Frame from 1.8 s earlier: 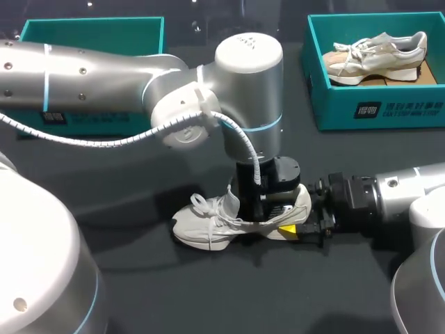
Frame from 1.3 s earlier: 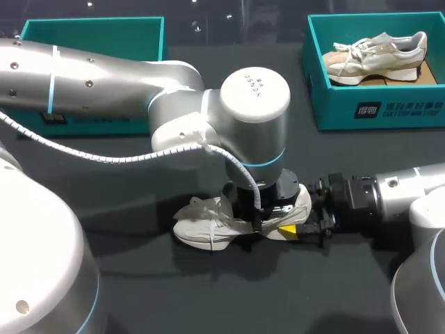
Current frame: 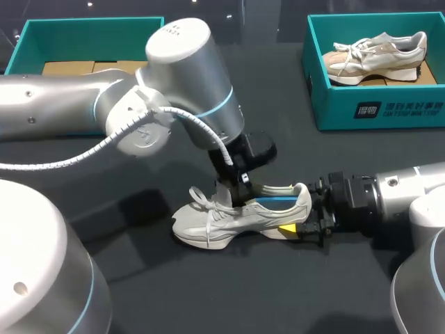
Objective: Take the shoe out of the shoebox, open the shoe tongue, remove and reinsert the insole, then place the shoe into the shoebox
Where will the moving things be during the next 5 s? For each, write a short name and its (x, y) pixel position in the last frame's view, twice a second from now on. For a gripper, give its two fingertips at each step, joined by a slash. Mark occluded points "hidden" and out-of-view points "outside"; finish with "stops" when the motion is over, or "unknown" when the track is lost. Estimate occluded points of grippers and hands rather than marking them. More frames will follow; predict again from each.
blue and black insole: (243, 213) (243, 208) (246, 200) (256, 198) (258, 198) (259, 198) (261, 196) (272, 184) (288, 167) (287, 151) (279, 143)
robot's left gripper: (252, 203)/(252, 204) (246, 196)/(246, 196) (246, 191)/(246, 192) (264, 191)/(266, 196) (272, 186)/(276, 200) (275, 185)/(278, 200) (278, 188)/(281, 199) (294, 182)/(295, 184) (312, 164)/(313, 165) (305, 157)/(306, 158) (307, 125)/(307, 127)

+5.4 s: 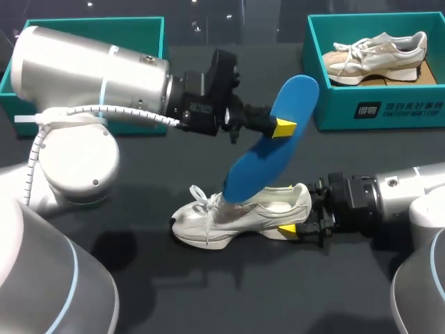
blue and black insole: (270, 143) (259, 151) (249, 160) (238, 169) (232, 173) (229, 175) stops
robot's left gripper: (293, 128)/(294, 129) (292, 130)/(293, 132) (273, 145)/(274, 146) (257, 145)/(258, 146) (248, 151)/(249, 152) stops
robot's right gripper: (279, 230)/(278, 202) (279, 230)/(278, 202) (279, 230)/(278, 202) (279, 230)/(278, 202) (283, 232)/(282, 201) (309, 235)/(307, 205) (315, 232)/(314, 201) (322, 228)/(321, 194) (312, 220)/(313, 186) (304, 221)/(305, 186) (282, 207)/(280, 171)

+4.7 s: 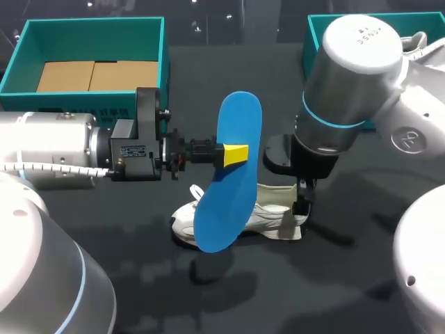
white sneaker: (241, 218) (241, 218) (241, 218) (242, 218) (245, 216) (249, 212) (245, 208) (244, 205) (249, 204) stops
robot's right gripper: (295, 215)/(295, 181) (274, 206)/(271, 171) (260, 206)/(257, 184) (256, 204)/(255, 200) (260, 200)/(261, 199) (267, 198)/(267, 197) (262, 198)/(263, 197) (255, 199)/(257, 198) (261, 202)/(262, 201) (262, 208)/(263, 208) (254, 205)/(270, 204)

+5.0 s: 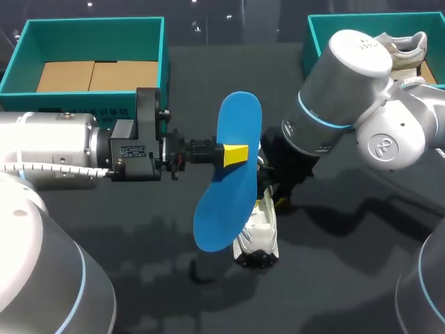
blue and black insole: (229, 175) (229, 175) (229, 175) (228, 171) (225, 151) (225, 133) (224, 131) (226, 128) (229, 124) (232, 120) (240, 117)
robot's left gripper: (247, 151)/(247, 153) (247, 151)/(247, 153) (247, 151)/(247, 153) (247, 151)/(247, 153) (242, 139)/(242, 141) (240, 130)/(240, 133) (238, 134)/(237, 137) (243, 133)/(243, 136) (245, 134)/(244, 137) (249, 131)/(249, 133) (257, 135)/(256, 137)
robot's right gripper: (254, 205)/(270, 204) (257, 193)/(289, 192) (263, 159)/(293, 169) (282, 150)/(303, 166) (290, 116)/(304, 142) (294, 110)/(304, 140) (291, 91)/(297, 126) (289, 85)/(294, 121) (284, 86)/(288, 123) (277, 90)/(280, 127) (268, 92)/(273, 128)

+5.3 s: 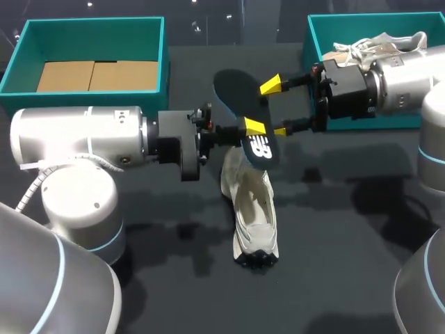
blue and black insole: (247, 118) (255, 115) (257, 118) (258, 121) (259, 126) (258, 134) (257, 142) (257, 147) stops
robot's left gripper: (263, 132)/(263, 134) (271, 128)/(271, 130) (274, 132)/(274, 134) (275, 137)/(275, 139) (256, 122)/(253, 142) (224, 105)/(213, 138) (210, 86)/(194, 122) (210, 66)/(186, 102) (239, 41)/(207, 76) (274, 33)/(233, 60) (296, 47)/(250, 59)
robot's right gripper: (260, 93)/(265, 127) (261, 103)/(262, 119) (259, 105)/(259, 115) (258, 111)/(258, 112) (261, 115)/(261, 117) (261, 125)/(261, 127) (258, 131)/(258, 133) (257, 138)/(257, 140) stops

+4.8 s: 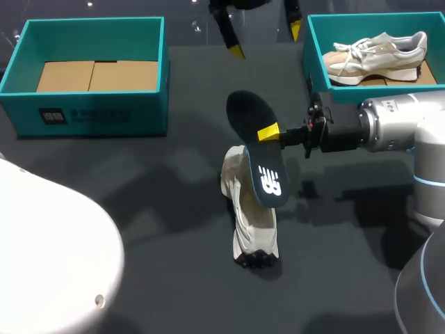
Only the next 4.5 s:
robot's left gripper: (290, 40)/(245, 57) (297, 53)/(251, 56) (297, 51)/(251, 55) (267, 51)/(220, 61) (242, 72)/(197, 90) (226, 77)/(189, 106) (220, 74)/(193, 110) (213, 87)/(195, 124) (216, 98)/(206, 134) (227, 113)/(223, 141)

